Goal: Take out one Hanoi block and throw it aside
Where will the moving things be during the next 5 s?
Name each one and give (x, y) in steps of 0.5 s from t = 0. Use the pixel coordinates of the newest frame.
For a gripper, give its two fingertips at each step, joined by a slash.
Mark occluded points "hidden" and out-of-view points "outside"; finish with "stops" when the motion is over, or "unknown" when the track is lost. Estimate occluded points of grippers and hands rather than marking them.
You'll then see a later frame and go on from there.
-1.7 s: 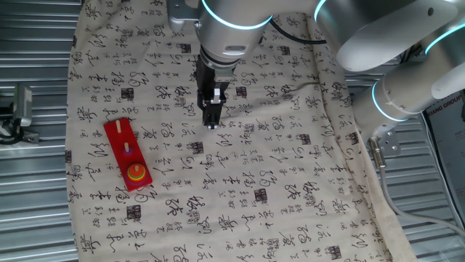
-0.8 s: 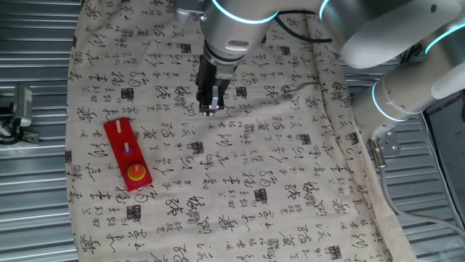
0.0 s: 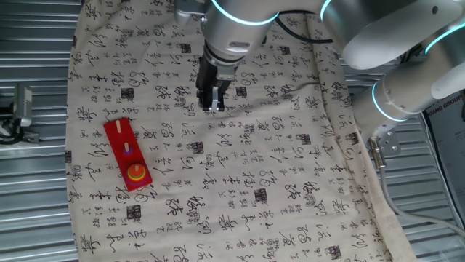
gripper: (202, 106)/(202, 106) (202, 106)/(202, 106) (199, 108)/(199, 108) (193, 115)/(193, 115) (185, 121)/(185, 121) (183, 128)/(183, 128) (178, 133)/(178, 133) (166, 145)/(166, 145) (163, 150)/(163, 150) stops

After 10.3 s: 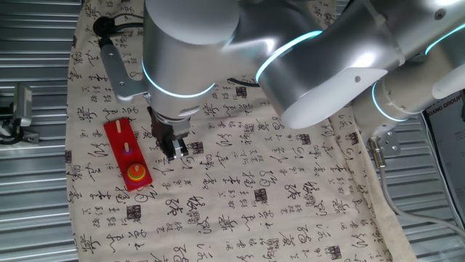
gripper: (163, 147)/(163, 147) (162, 148)/(162, 148) (162, 148)/(162, 148) (160, 148)/(160, 148) (152, 151)/(152, 151) (144, 156)/(144, 156) (144, 158)/(144, 158) (142, 163)/(140, 157) (142, 164)/(139, 156) (140, 169)/(135, 153) (138, 173)/(133, 156)

